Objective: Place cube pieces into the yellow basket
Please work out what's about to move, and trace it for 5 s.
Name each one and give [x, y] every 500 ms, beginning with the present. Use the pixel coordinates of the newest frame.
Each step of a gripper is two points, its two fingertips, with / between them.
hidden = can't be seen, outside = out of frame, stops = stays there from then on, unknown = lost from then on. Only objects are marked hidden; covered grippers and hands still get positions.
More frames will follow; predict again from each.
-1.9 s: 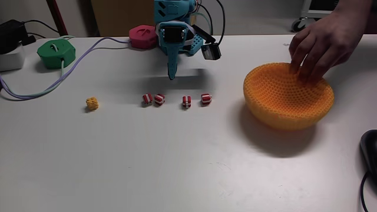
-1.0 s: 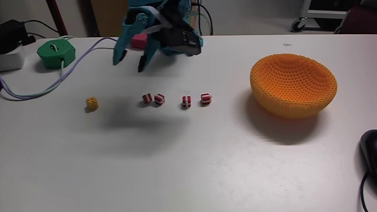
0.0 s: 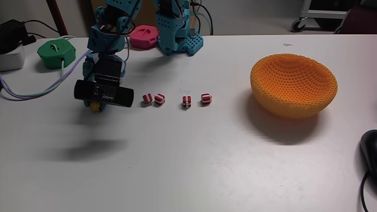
yellow cube: [95, 105] [137, 78] [254, 68] [279, 83] [286, 91] [289, 94] stops
red and white cube: [147, 99] [147, 99] [147, 99] [147, 99] [147, 99] [147, 99] [148, 97] [211, 77] [276, 74] [282, 95] [282, 95]
teal robot gripper: [87, 107]/[101, 111] [128, 81]/[144, 82] [247, 71]/[259, 63] [251, 72]/[268, 62] [164, 77]/[187, 76] [133, 91]/[156, 93] [139, 98]/[155, 98] [205, 84]/[215, 79] [257, 69]/[272, 61] [198, 76]/[226, 71] [140, 92]/[167, 93]

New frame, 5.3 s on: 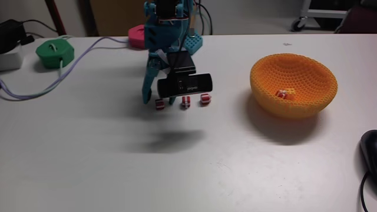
red and white cube: [160, 104] [163, 95] [270, 67] [275, 75] [280, 84] [283, 89] [283, 89] [285, 89] [287, 90] stops
red and white cube: [187, 102] [187, 102] [187, 102] [187, 102] [187, 102] [187, 102] [198, 92] [242, 86] [278, 88] stops
teal robot gripper: [145, 104]/[171, 105] [156, 101]/[168, 98] [265, 75]/[274, 68] [228, 84]/[245, 80] [192, 93]/[216, 91] [171, 101]/[196, 101] [188, 96]/[204, 94] [234, 82]/[250, 74] [229, 75]/[255, 66] [174, 83]/[203, 79] [182, 94]/[205, 89]

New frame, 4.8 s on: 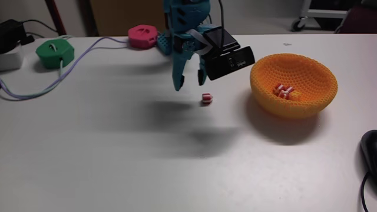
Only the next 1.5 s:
red and white cube: [207, 98] [207, 98] [207, 97] [252, 68]
teal robot gripper: [177, 91]/[201, 85] [189, 100]/[211, 95] [198, 103]/[213, 98] [248, 77]/[257, 72]

